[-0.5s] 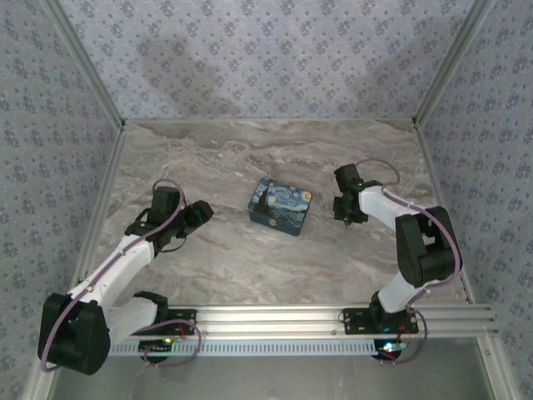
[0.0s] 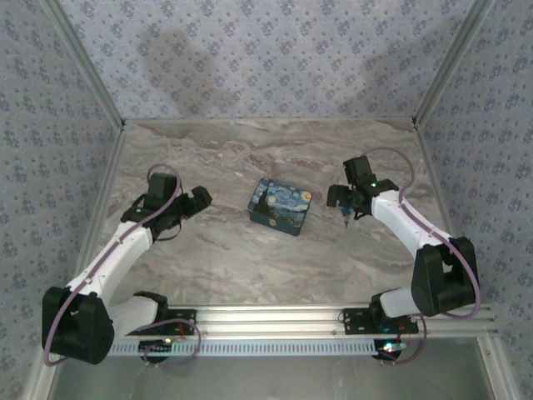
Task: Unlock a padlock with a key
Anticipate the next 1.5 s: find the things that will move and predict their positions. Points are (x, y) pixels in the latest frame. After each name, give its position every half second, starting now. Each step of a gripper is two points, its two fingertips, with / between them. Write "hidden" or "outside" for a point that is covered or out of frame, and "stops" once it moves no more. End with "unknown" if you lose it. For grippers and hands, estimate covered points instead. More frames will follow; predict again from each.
robot's left gripper: (181, 212)/(205, 197) (149, 193)/(179, 187) (147, 196)/(176, 191) (147, 195)/(175, 190)
robot's right gripper: (334, 195)/(364, 200) (363, 182)/(394, 188) (366, 190)/(396, 195) (362, 188)/(391, 191)

